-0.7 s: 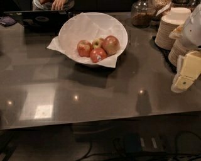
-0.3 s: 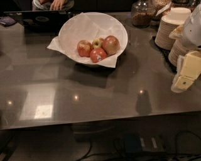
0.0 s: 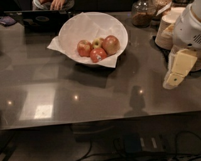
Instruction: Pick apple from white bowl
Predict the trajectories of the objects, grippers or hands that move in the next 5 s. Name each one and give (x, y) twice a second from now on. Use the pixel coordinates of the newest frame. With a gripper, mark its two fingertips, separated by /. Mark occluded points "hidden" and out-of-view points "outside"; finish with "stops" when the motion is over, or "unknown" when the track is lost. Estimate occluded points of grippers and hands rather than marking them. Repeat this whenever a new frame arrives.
robot gripper: (167, 87)/(162, 35) (160, 82)/(155, 33) (146, 74)/(142, 28) (135, 68)/(132, 23) (127, 65)/(123, 19) (115, 58)/(109, 13) (102, 53)/(96, 11) (93, 49)/(88, 14) (87, 48)/(85, 21) (85, 48)/(84, 27) (84, 50)/(84, 30)

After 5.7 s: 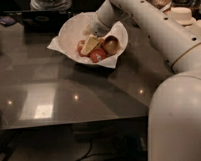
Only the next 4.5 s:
red-yellow apple: (85, 48) (85, 48) (85, 48) (85, 48) (85, 48) (85, 48) (85, 46) (86, 41) (95, 34) (102, 30)
robot gripper: (83, 54)/(84, 33) (83, 55)/(84, 37) (82, 56)/(84, 39) (82, 56)/(84, 40) (82, 56)/(84, 41) (82, 57)/(84, 41) (82, 54)/(84, 38) (83, 49)/(85, 32) (92, 42)/(93, 24) (99, 37)/(100, 19)

